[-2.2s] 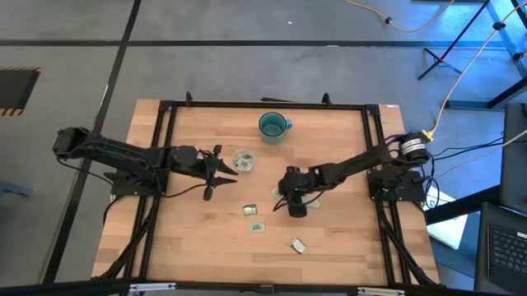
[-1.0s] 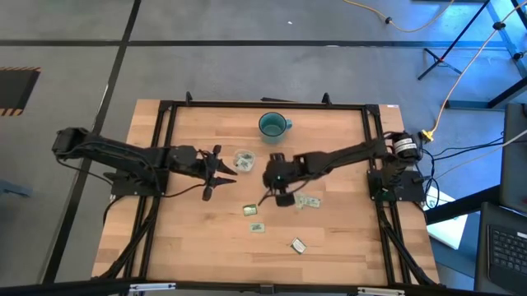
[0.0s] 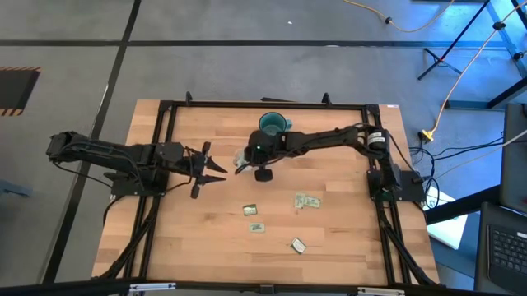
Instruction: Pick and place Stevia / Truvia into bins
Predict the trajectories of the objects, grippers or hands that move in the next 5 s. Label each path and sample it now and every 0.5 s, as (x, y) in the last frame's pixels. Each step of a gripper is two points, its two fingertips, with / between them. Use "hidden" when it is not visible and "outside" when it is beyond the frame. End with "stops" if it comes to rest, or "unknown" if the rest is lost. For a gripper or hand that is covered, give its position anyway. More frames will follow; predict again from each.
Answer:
green and white sweetener packet: (249, 210) (249, 210) (249, 210) (249, 210) (249, 210) (249, 210) hidden hidden hidden (245, 160) (245, 160)
robot's left gripper: (227, 173)/(226, 179) (228, 172)/(226, 178) (233, 187)/(231, 193) (250, 209)/(248, 214) (249, 208)/(248, 213) (246, 212)/(246, 213) (248, 192)/(248, 192) (243, 163)/(243, 163) (243, 162)/(243, 164) (243, 160)/(243, 165) (241, 166)/(240, 171)
robot's right gripper: (249, 161)/(248, 160) (249, 160)/(248, 153) (276, 163)/(277, 155) (290, 167)/(292, 159) (289, 169)/(291, 161) (290, 170)/(292, 163) (293, 175)/(294, 168) (296, 176)/(297, 169) (296, 186)/(297, 179) (313, 198)/(314, 191) (318, 204)/(319, 198)

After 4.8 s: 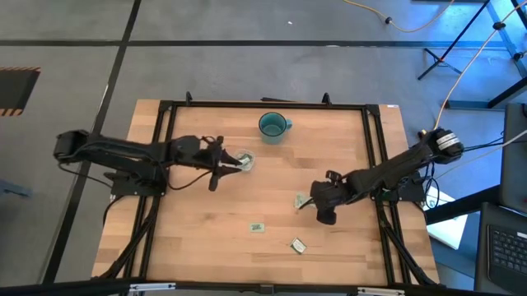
green and white sweetener packet: (312, 201) hidden hidden hidden (255, 162) (242, 162) (244, 163) stops
robot's left gripper: (243, 165)/(242, 170) (241, 166)/(240, 171) (241, 166)/(240, 171) (240, 170)/(239, 175) (232, 187)/(230, 191) stops
robot's right gripper: (318, 204)/(319, 197) (319, 206)/(319, 202) (319, 205)/(320, 204) (310, 194)/(310, 194) (266, 162)/(266, 162) (250, 158)/(250, 158) (250, 159)/(250, 156) (260, 169)/(260, 161) (293, 197)/(294, 189) (302, 208)/(302, 203) (303, 205)/(303, 204)

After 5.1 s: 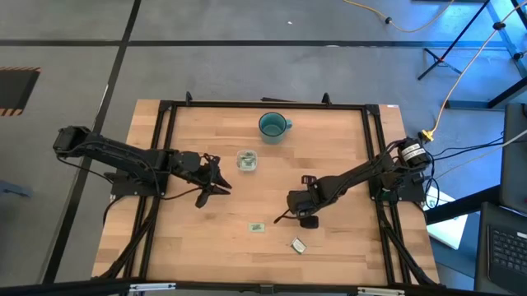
green and white sweetener packet: (257, 227) (257, 227) (257, 227) (257, 227) (257, 227) (257, 227) (257, 227) (257, 227) hidden hidden (248, 161)
robot's left gripper: (231, 189)/(230, 193) (232, 188)/(231, 192) (231, 188)/(230, 192) (231, 188)/(230, 192) (231, 188)/(230, 193) (243, 206)/(241, 211) (256, 224)/(254, 229) (251, 224)/(250, 227) (248, 211)/(248, 211) (245, 164)/(245, 164) (244, 160)/(244, 162)
robot's right gripper: (302, 205)/(302, 205) (271, 180)/(271, 180) (251, 160)/(251, 160) (251, 164)/(250, 163) (256, 164)/(255, 158) (284, 177)/(285, 170) (290, 180)/(290, 174) stops

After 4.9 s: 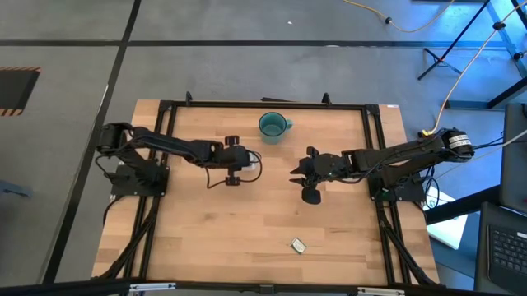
robot's left gripper: (244, 161)/(244, 162) (245, 157)/(245, 162) (240, 168)/(240, 173) (236, 170)/(235, 175) (236, 171)/(235, 175) (235, 172)/(235, 176) (235, 172)/(235, 176) (235, 172)/(235, 177) (234, 173)/(234, 177) (224, 165)/(223, 169) (211, 153)/(211, 157)
robot's right gripper: (290, 181)/(291, 174) (291, 187)/(291, 180) (296, 224)/(295, 218) (296, 249)/(295, 246) (299, 246)/(299, 242) (300, 248)/(300, 244) (301, 250)/(300, 243) (301, 246)/(301, 245) (297, 240)/(297, 239) (265, 200)/(265, 199) (246, 160)/(246, 159)

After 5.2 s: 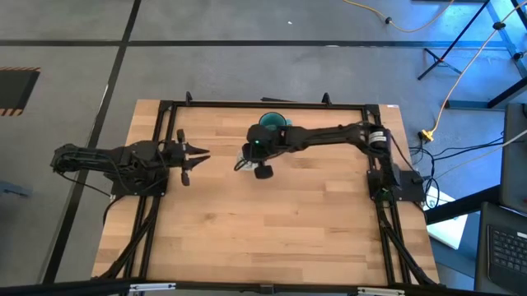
robot's left gripper: (210, 152)/(211, 156) (210, 152)/(211, 156) (210, 152)/(211, 156) (210, 152)/(211, 156) (201, 147)/(201, 151) (202, 148)/(202, 152) (201, 143)/(202, 147) stops
robot's right gripper: (246, 158)/(246, 158) (249, 158)/(248, 157) (249, 161)/(248, 158) (251, 160)/(250, 154) (283, 159)/(282, 152) (317, 159)/(317, 152) (329, 155)/(330, 149) stops

